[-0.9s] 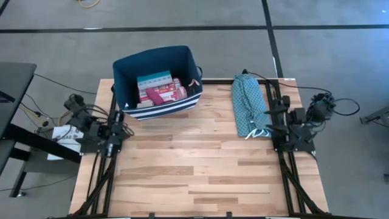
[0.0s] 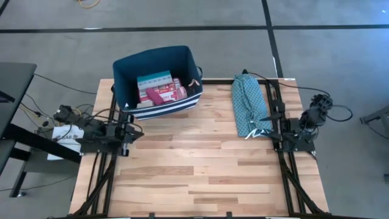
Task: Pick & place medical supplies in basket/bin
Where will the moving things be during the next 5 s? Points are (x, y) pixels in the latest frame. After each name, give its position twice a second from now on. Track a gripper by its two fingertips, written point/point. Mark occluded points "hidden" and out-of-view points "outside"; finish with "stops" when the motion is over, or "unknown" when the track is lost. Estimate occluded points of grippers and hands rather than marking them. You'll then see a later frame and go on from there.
robot's left gripper: (144, 135)/(144, 135) (149, 128)/(149, 128) (148, 126)/(148, 126) (143, 133)/(143, 133) (146, 135)/(146, 135) (152, 139)/(152, 139) stops
robot's right gripper: (261, 133)/(260, 121) (260, 143)/(257, 131) (254, 144)/(252, 133) (251, 138)/(250, 126) (245, 130)/(245, 120) stops

